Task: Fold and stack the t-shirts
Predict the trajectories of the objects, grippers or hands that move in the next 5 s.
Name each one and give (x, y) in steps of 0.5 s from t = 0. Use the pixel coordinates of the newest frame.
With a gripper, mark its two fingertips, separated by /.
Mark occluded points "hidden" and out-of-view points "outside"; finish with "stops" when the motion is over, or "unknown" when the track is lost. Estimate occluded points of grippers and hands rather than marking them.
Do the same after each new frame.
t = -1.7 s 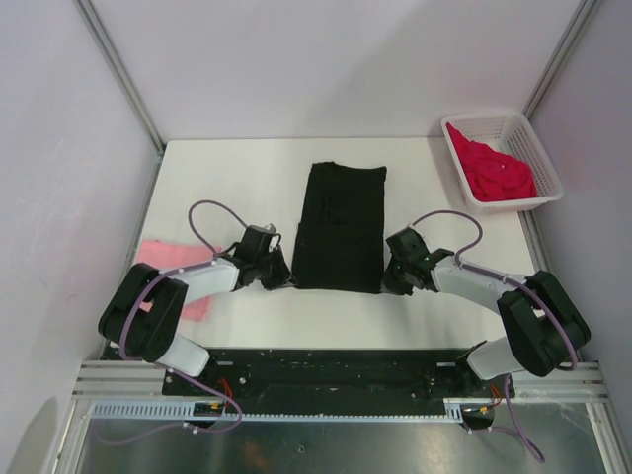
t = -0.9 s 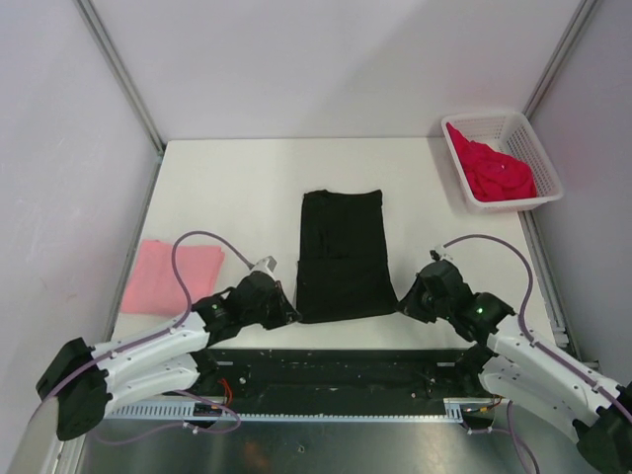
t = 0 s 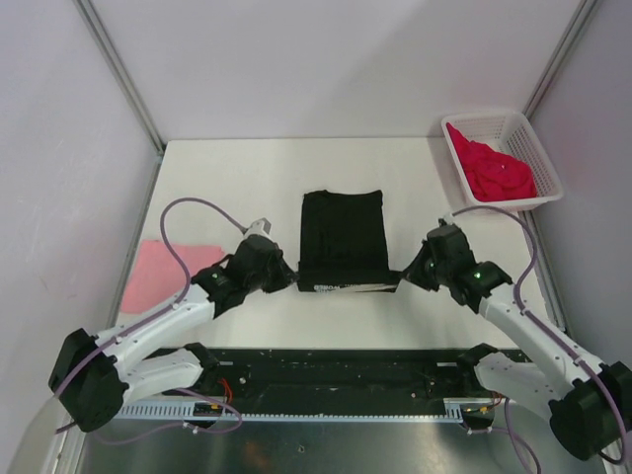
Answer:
black printed t-shirt: (345, 243) (346, 230) (350, 208) (350, 215) (350, 264) (348, 273) (339, 247) (336, 237) (335, 232) (332, 227) (331, 227)
robot's left gripper: (296, 276)/(296, 276) (300, 216)/(300, 216) (310, 183)/(310, 183) (312, 193)/(312, 193) (309, 245)/(309, 245) (301, 247)/(301, 247) (295, 217)/(295, 217) (295, 214)/(295, 214) (295, 212)/(295, 212) (268, 207)/(282, 196) (289, 192)/(293, 190)
robot's right gripper: (402, 275)/(402, 275) (397, 215)/(397, 215) (389, 171)/(389, 171) (383, 191)/(383, 191) (391, 244)/(391, 244) (391, 237)/(391, 237) (377, 205)/(377, 205) (374, 204)/(374, 204) (375, 197)/(375, 197) (355, 169)/(367, 176) (353, 192)/(362, 195)

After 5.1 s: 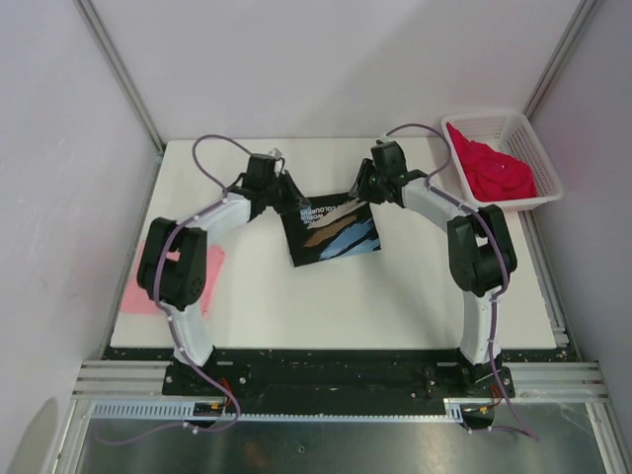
black printed t-shirt: (331, 227) (329, 226) (330, 225) (331, 224) (331, 224) (330, 222) (346, 224) (351, 229) (357, 240) (356, 251) (352, 256)
folded pink t-shirt: (172, 279) (172, 279) (172, 279) (172, 279) (172, 279) (172, 279) (172, 279) (182, 275) (207, 264) (228, 256) (227, 256)
robot's left gripper: (307, 205)/(308, 204) (296, 208)/(296, 208) (294, 209)/(297, 207) (252, 217)/(260, 210) (211, 264)/(221, 253) (206, 262)/(219, 253) (213, 263)/(226, 258) (220, 260)/(220, 260) (252, 242)/(252, 242) (265, 237)/(276, 232) (291, 235)/(303, 232)
robot's right gripper: (351, 194)/(361, 197) (342, 193)/(351, 196) (352, 193)/(361, 197) (344, 206)/(356, 208) (319, 242)/(334, 239) (325, 244)/(342, 241) (340, 245)/(357, 244) (343, 249)/(359, 249) (351, 260)/(368, 261) (337, 280)/(356, 279) (364, 236)/(385, 241)

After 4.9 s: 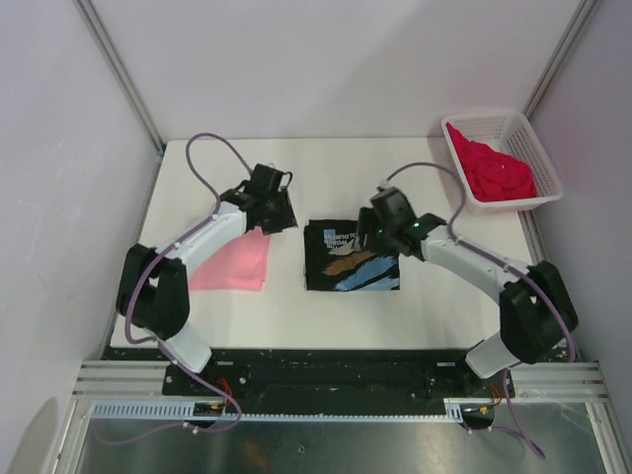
black printed t-shirt: (352, 256) (352, 256) (352, 256) (352, 256) (352, 256) (348, 258) (343, 258) (339, 257) (337, 262) stops
robot's left gripper: (284, 230)/(296, 226) (307, 270)/(309, 270) (304, 278)/(304, 278) (296, 274)/(305, 272) (305, 278)/(312, 276) (303, 283)/(303, 283) (298, 280)/(298, 280) (294, 278)/(294, 278) (288, 276)/(293, 275) (283, 284)/(296, 281) (293, 284)/(293, 284)
robot's right gripper: (354, 246)/(376, 250) (387, 222)/(407, 229) (383, 226)/(401, 233) (380, 224)/(398, 231) (377, 224)/(394, 230) (373, 224)/(391, 230) (365, 225)/(383, 230) (361, 230)/(374, 233) (371, 242)/(371, 242) (375, 246)/(375, 246) (377, 248)/(377, 248)

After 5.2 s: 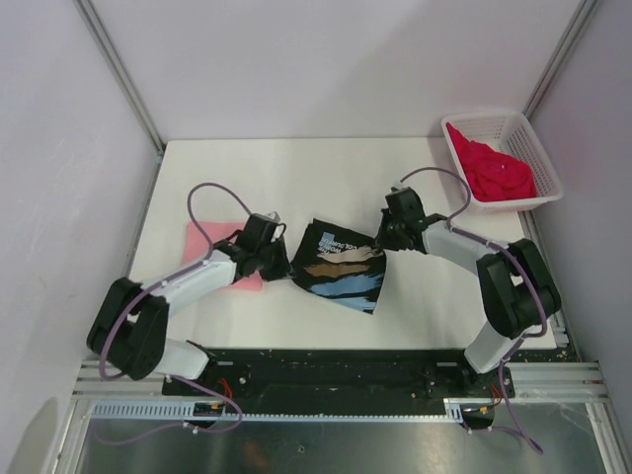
black printed t-shirt: (339, 266) (306, 257) (273, 249) (241, 241) (229, 245) (225, 249) (225, 253) (225, 253) (225, 253) (203, 259) (179, 266)
folded pink t-shirt: (227, 256) (227, 256) (227, 256) (227, 256) (227, 256) (227, 256) (227, 256) (227, 256) (227, 256) (204, 262) (180, 269)
robot's left gripper: (294, 275)/(294, 275) (283, 264)/(283, 264) (236, 253)/(236, 253) (193, 260)/(193, 260) (179, 268)/(179, 268) (173, 276)/(174, 275) (168, 277)/(183, 265) (273, 249)/(291, 247) (277, 249)/(293, 247) (248, 255)/(263, 250) (217, 266)/(232, 260)
robot's right gripper: (376, 245)/(376, 245) (357, 228)/(357, 228) (314, 205)/(314, 205) (272, 206)/(272, 206) (260, 211)/(260, 211) (254, 215)/(265, 215) (288, 196)/(307, 199) (337, 197)/(357, 203) (353, 212)/(373, 217) (357, 215)/(377, 221) (357, 219)/(377, 224)

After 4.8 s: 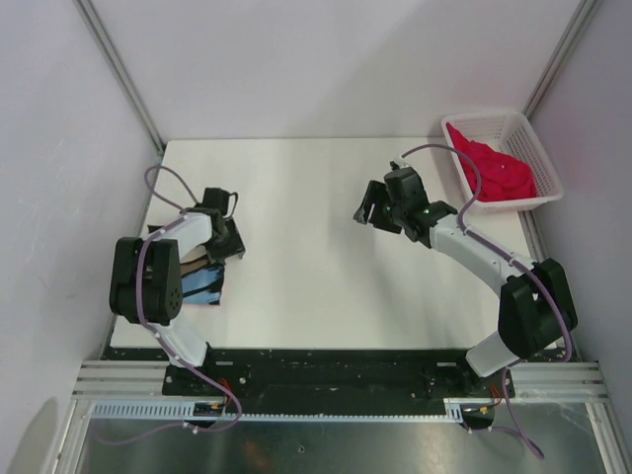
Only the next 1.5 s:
robot's left gripper: (225, 263)/(240, 257) (223, 267)/(238, 262) (283, 247)/(302, 248) (290, 231)/(319, 233)

